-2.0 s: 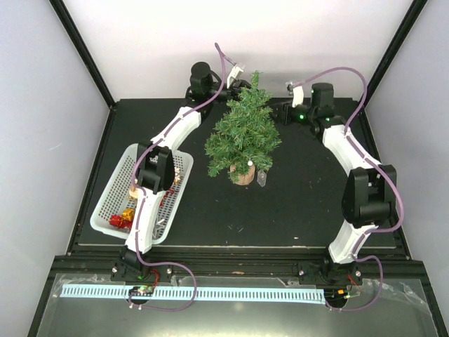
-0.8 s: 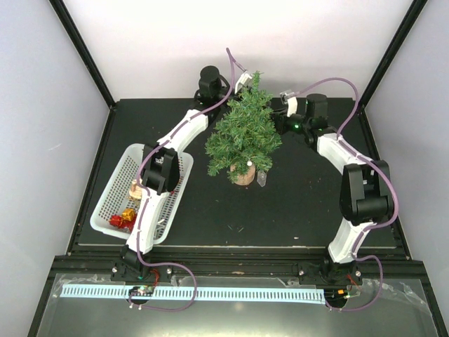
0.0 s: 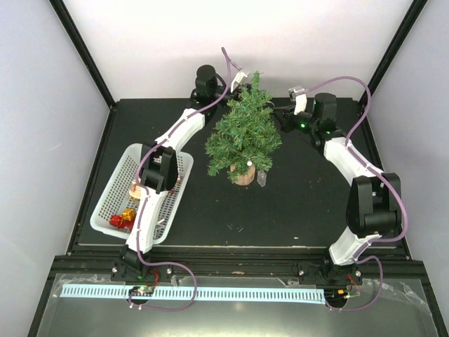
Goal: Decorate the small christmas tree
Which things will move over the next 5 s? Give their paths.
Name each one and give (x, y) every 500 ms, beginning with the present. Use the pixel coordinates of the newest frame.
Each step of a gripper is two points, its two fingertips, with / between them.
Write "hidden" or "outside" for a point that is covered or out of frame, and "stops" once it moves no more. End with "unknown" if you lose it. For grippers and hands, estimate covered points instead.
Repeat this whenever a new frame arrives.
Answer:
string of white bulb lights: (255, 138) (262, 135) (269, 134) (270, 133) (267, 136) (267, 137) (269, 137) (270, 139) (268, 143) stops
robot's left gripper: (267, 100)/(262, 110) (256, 92)/(261, 104) (232, 82)/(247, 95) (236, 90)/(249, 105) (233, 88)/(247, 104) (217, 77)/(236, 93) (194, 69)/(216, 88) (227, 125)/(230, 158) (256, 158)/(253, 183) (278, 155)/(278, 180) (283, 156)/(284, 165)
robot's right gripper: (273, 111)/(273, 111) (288, 99)/(288, 99) (300, 98)/(300, 98) (293, 103)/(293, 103) (287, 107)/(287, 107) (295, 110)/(295, 110) (304, 110)/(304, 110) (303, 116)/(303, 116) (297, 131)/(297, 131) (289, 136)/(289, 136) (290, 138)/(290, 138)

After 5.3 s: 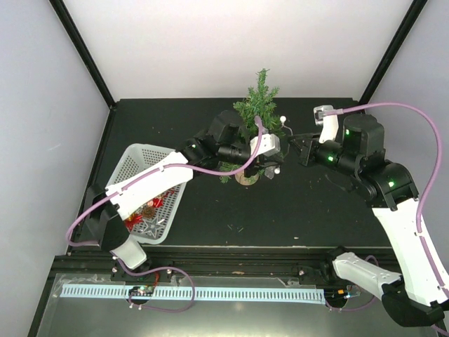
string of white bulb lights: (265, 144) (258, 145) (253, 138) (254, 136) (257, 139) stops
robot's left gripper: (282, 162)/(282, 162) (252, 135)/(252, 135) (225, 103)/(225, 103) (229, 95)/(229, 95) (224, 93)/(231, 106) (193, 90)/(212, 114) (153, 115)/(175, 131) (141, 158)/(159, 174) (140, 169)/(154, 178) (145, 177)/(156, 184) (151, 177)/(155, 180)
robot's right gripper: (289, 139)/(290, 139) (282, 136)/(293, 134) (285, 140)/(297, 138) (285, 142)/(297, 140) (284, 143)/(295, 141) (293, 140)/(307, 139) (300, 158)/(315, 157) (283, 182)/(296, 181) (279, 193)/(291, 193) stops

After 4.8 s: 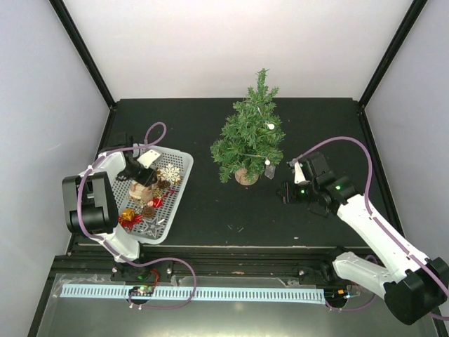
tan burlap bow: (151, 188) (150, 188) (147, 166) (177, 159) (203, 181) (216, 193) (217, 194) (218, 195) (224, 189) (240, 167) (264, 135)
robot's left gripper: (149, 177)/(156, 181) (152, 180)/(157, 182) (148, 161)/(149, 161) (178, 147)/(178, 147) (222, 172)/(222, 172) (229, 185)/(229, 185) (230, 186)/(230, 186) (229, 187)/(229, 187) (232, 186)/(230, 190) (221, 150)/(220, 176) (198, 131)/(203, 154)
robot's right gripper: (277, 192)/(289, 192) (277, 192)/(289, 191) (275, 195)/(287, 194) (272, 186)/(283, 183) (229, 186)/(236, 179) (228, 186)/(231, 183) (232, 188)/(239, 180) (231, 190)/(235, 186) (235, 190)/(235, 190) (254, 170)/(254, 170) (276, 136)/(276, 136)

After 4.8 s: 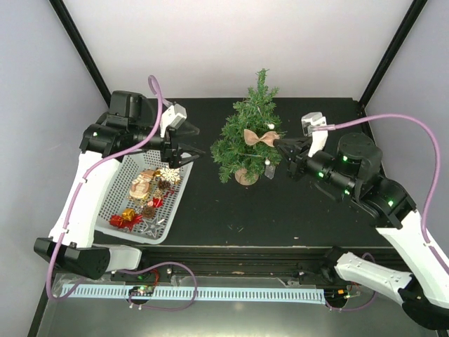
tan burlap bow: (261, 138) (271, 128) (271, 138) (268, 140) (272, 140) (270, 139) (265, 142) (268, 135) (263, 144) (255, 151) (251, 153)
robot's right gripper: (274, 142)/(274, 142) (284, 131)/(284, 131) (283, 140)/(283, 140) (282, 142)/(282, 142) (286, 141)/(286, 141) (286, 141)/(286, 141) (278, 142)/(278, 142) (282, 140)/(282, 140) (278, 142)/(278, 142) (263, 155)/(263, 155) (261, 155)/(261, 155)

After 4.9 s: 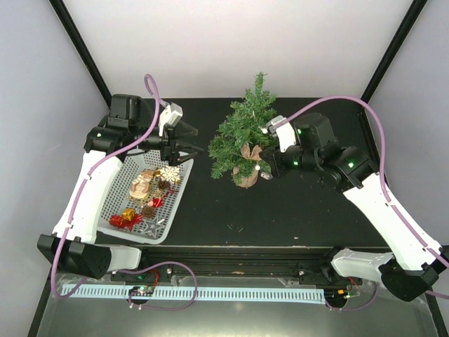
dark brown pine cone: (164, 185) (164, 185) (164, 185) (164, 185) (164, 185) (164, 185) (164, 185) (168, 184) (173, 184) stops
robot's left gripper: (197, 132)/(202, 151) (196, 133)/(201, 153) (196, 132)/(201, 153) (196, 132)/(201, 153) (196, 133)/(201, 153) (195, 133)/(200, 154) (192, 132)/(199, 153) (155, 132)/(170, 146) (159, 176)/(167, 185) (161, 188)/(168, 196) (160, 181)/(165, 189)
robot's right gripper: (261, 155)/(261, 155) (257, 161)/(257, 161) (267, 147)/(267, 147) (267, 140)/(267, 140) (267, 143)/(267, 143) (264, 143)/(268, 141) (267, 143)/(281, 139) (285, 158)/(303, 155) (279, 180)/(295, 177) (278, 184)/(294, 181) (278, 184)/(294, 182)

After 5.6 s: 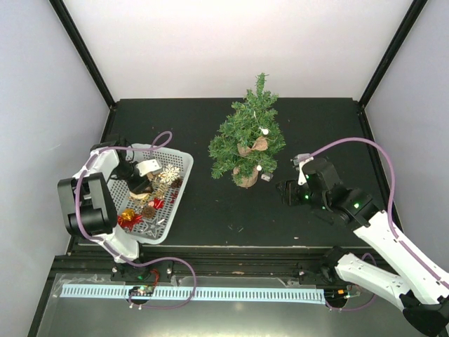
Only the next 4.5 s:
gold berry sprig: (147, 199) (147, 199) (149, 199) (149, 198) (150, 179) (151, 159) (169, 140) (206, 120) (225, 126) hidden
robot's left gripper: (148, 182)/(153, 192) (152, 185)/(155, 195) (155, 188)/(158, 197) (157, 191)/(157, 193) (157, 192)/(157, 192) (151, 179)/(151, 179) (169, 143)/(169, 143) (198, 123)/(198, 123) (216, 129)/(216, 129) (222, 132)/(222, 132)
robot's right gripper: (277, 186)/(293, 183) (275, 187)/(290, 185) (274, 188)/(289, 185) (273, 188)/(288, 186) (273, 188)/(288, 186) (273, 187)/(288, 185) (273, 188)/(288, 186) (272, 189)/(287, 187) stops

